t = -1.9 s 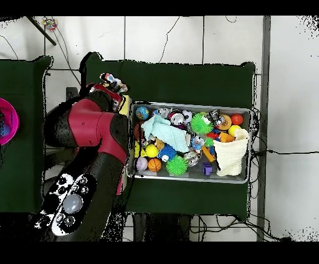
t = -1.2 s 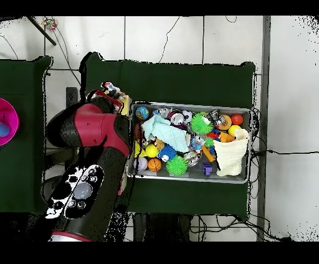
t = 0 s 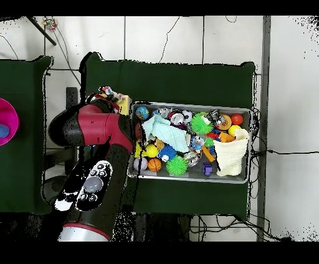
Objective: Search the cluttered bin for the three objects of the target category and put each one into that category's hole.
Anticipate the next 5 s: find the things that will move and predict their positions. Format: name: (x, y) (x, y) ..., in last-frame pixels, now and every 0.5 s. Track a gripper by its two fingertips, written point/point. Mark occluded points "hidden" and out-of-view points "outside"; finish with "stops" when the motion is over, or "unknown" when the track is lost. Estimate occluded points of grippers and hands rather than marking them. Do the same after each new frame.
crumpled multicoloured paper: (113, 95) (112, 106) (112, 110) hidden hidden hidden hidden hidden hidden hidden hidden
gripper: (117, 97)/(117, 97) (116, 113)/(116, 113) (121, 116)/(121, 116) (122, 110)/(122, 110) (120, 106)/(120, 106) (114, 103)/(123, 108) (114, 105)/(122, 109) (118, 110)/(118, 110) (118, 111)/(118, 111) (114, 107)/(123, 112) (113, 106)/(123, 112)

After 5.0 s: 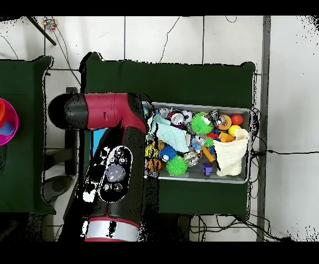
gripper: (114, 106)/(123, 111) (110, 109)/(120, 115) (110, 106)/(117, 110) (115, 100)/(115, 100) (121, 101)/(121, 101) (125, 105)/(125, 105) (124, 102)/(124, 102) (119, 110)/(119, 110) (115, 113)/(115, 113) (117, 105)/(117, 105) (120, 105)/(120, 105)

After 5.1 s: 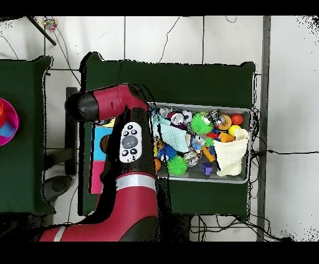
gripper: (122, 106)/(122, 106) (120, 106)/(120, 106) (118, 105)/(118, 105) (121, 96)/(121, 96) (124, 91)/(124, 91) (127, 92)/(127, 92) (130, 92)/(130, 92) (130, 96)/(130, 96) stops

